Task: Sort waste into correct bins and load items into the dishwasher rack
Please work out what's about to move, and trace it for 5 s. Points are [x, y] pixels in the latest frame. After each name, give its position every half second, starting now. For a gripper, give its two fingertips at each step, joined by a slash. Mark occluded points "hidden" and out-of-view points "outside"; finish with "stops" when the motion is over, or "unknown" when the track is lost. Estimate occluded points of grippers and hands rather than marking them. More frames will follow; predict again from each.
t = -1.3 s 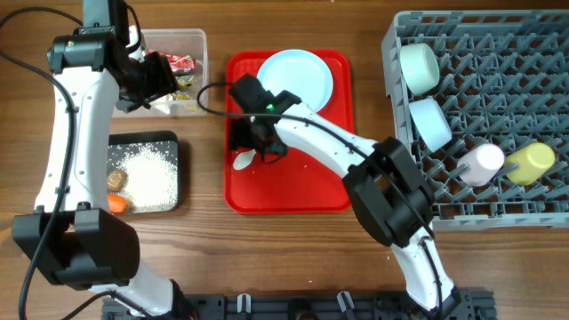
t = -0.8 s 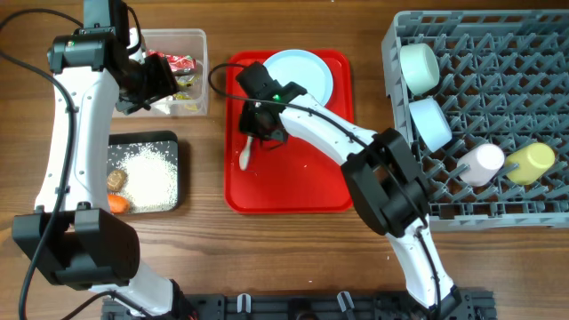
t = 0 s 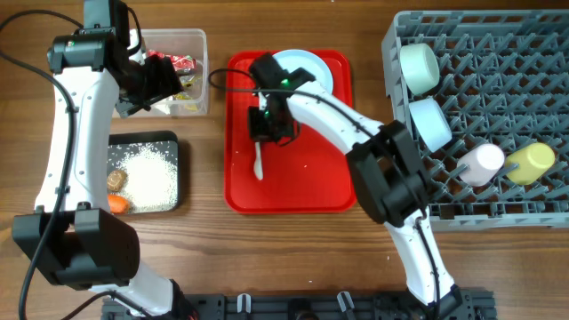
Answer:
white plastic spoon: [258, 147] [362, 67] [420, 84] [462, 138] [504, 191] [515, 205] [515, 205] hidden hidden [515, 205] [515, 205]
light blue plate: [295, 83] [313, 82] [316, 82] [314, 83] [312, 84] [311, 84] [311, 84] [329, 65] [363, 29] [477, 31] [495, 48]
robot's right gripper: [259, 138]/[260, 139] [357, 37]/[358, 37] [476, 61]/[477, 62] outside [553, 177]/[564, 211] [445, 61]/[475, 79] [331, 85]/[351, 97] [336, 107]/[336, 107] [377, 51]/[378, 51] outside [542, 47]/[542, 47]

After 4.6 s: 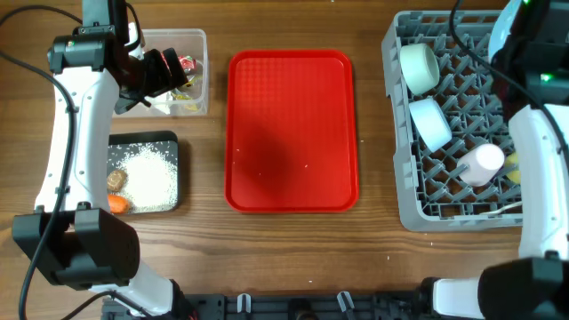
light blue plate: [516, 36] [487, 53] [465, 56] [474, 65] stops
robot's left gripper: [141, 97]/[183, 78] [141, 97]/[183, 78] [141, 97]/[183, 78] [141, 97]/[183, 78] [141, 97]/[183, 78] [141, 97]/[183, 78] [141, 97]/[183, 78] [140, 97]/[182, 78] [110, 93]/[166, 80] [134, 164]/[175, 157] [136, 175]/[176, 165]
robot's right gripper: outside [536, 46]/[536, 46] [496, 42]/[552, 41] [431, 22]/[504, 18] [451, 93]/[528, 85] [417, 148]/[469, 146] [405, 163]/[453, 160] stops

